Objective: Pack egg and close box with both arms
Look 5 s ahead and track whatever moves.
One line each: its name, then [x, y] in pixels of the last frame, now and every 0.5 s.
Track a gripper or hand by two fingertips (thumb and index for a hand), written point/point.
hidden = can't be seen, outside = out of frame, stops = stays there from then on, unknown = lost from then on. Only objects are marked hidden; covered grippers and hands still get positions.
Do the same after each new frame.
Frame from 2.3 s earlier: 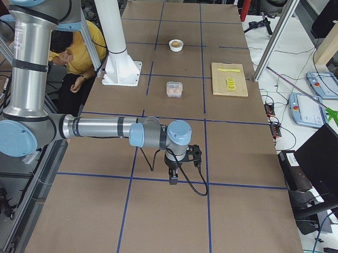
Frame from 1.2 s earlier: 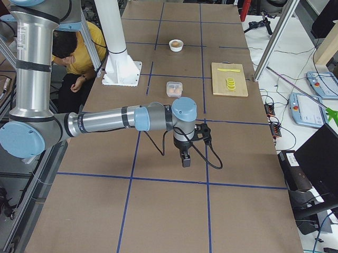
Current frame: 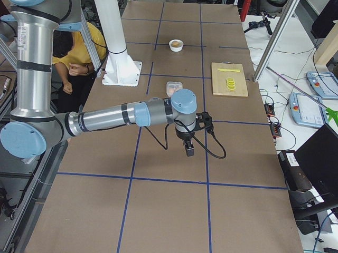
human hand on the left: [71, 89]/[70, 94] [71, 89]/[70, 94] [71, 89]/[70, 95] [69, 89]/[68, 95] [64, 89]/[62, 95] [62, 90]/[60, 96] [64, 94]/[62, 99] [65, 98]/[63, 103] [65, 97]/[64, 101] stops
human hand on the right: [72, 64]/[69, 70] [72, 65]/[68, 70] [73, 65]/[68, 69] [73, 70]/[68, 75] [73, 83]/[70, 88] [73, 91]/[71, 96] [73, 91]/[70, 95] [72, 89]/[69, 93] [72, 76]/[67, 79] [71, 62]/[65, 66] [71, 56]/[65, 59]
robot's left gripper: outside/[200, 2] [199, 12]/[193, 15] [186, 29]/[183, 31] [178, 39]/[177, 42] [177, 40]/[177, 44] [176, 42]/[177, 45] [175, 43]/[175, 47] [174, 45]/[175, 49] [175, 47]/[175, 51] [175, 48]/[175, 52] [177, 46]/[177, 49]

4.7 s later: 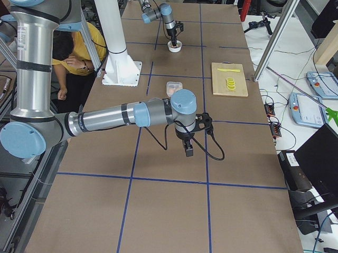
brown egg: [175, 45] [180, 43] [184, 40] [184, 49] [183, 60] [176, 76] [174, 81] [173, 85] stops
human hand on the left: [66, 95]/[64, 100] [66, 95]/[64, 100] [66, 95]/[64, 100] [66, 95]/[64, 100] [66, 95]/[64, 100] [66, 95]/[64, 100] [65, 91]/[63, 96] [65, 77]/[63, 83] [66, 66]/[64, 73] [66, 67]/[65, 71] [68, 77]/[66, 82]
human hand on the right: [71, 56]/[64, 60] [71, 56]/[65, 59] [71, 56]/[66, 59] [72, 55]/[66, 58] [72, 55]/[66, 58] [71, 62]/[65, 65] [69, 90]/[69, 95] [70, 92]/[70, 98] stops
robot's left gripper: [176, 48]/[176, 51] [179, 43]/[179, 46] [186, 43]/[183, 45] [191, 49]/[186, 51] [186, 64]/[180, 65] [179, 79]/[173, 80] [177, 83]/[171, 85] [178, 82]/[168, 84] [183, 78]/[171, 80] [191, 62]/[181, 66] [205, 34]/[196, 39]

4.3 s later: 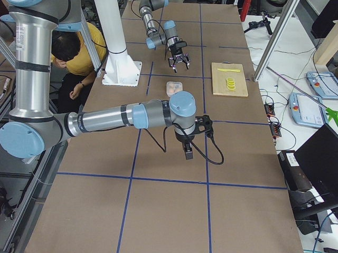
human hand on the left: [66, 63]/[64, 67] [67, 73]/[66, 78] [68, 84]/[67, 89] [69, 89]/[67, 94] [67, 85]/[66, 89] outside outside outside outside [65, 89]/[63, 95] [65, 88]/[63, 94]
robot's left gripper: [188, 70]/[177, 73] [200, 45]/[190, 49] [205, 22]/[199, 28] [208, 5]/[204, 11] outside/[194, 1] outside outside stops
robot's right gripper: [184, 139]/[188, 156] [184, 139]/[188, 157] [184, 140]/[187, 158] [184, 140]/[187, 158] [184, 139]/[188, 156] [186, 134]/[190, 150] [184, 119]/[185, 128] [179, 107]/[179, 107] [176, 90]/[176, 90] [178, 81]/[178, 81] [182, 91]/[182, 91]

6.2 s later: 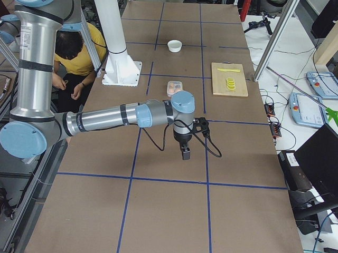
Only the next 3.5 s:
robot's right gripper: [181, 142]/[185, 158] [167, 159]/[168, 177] [164, 165]/[164, 184] [165, 165]/[164, 183] [164, 167]/[163, 186] stops

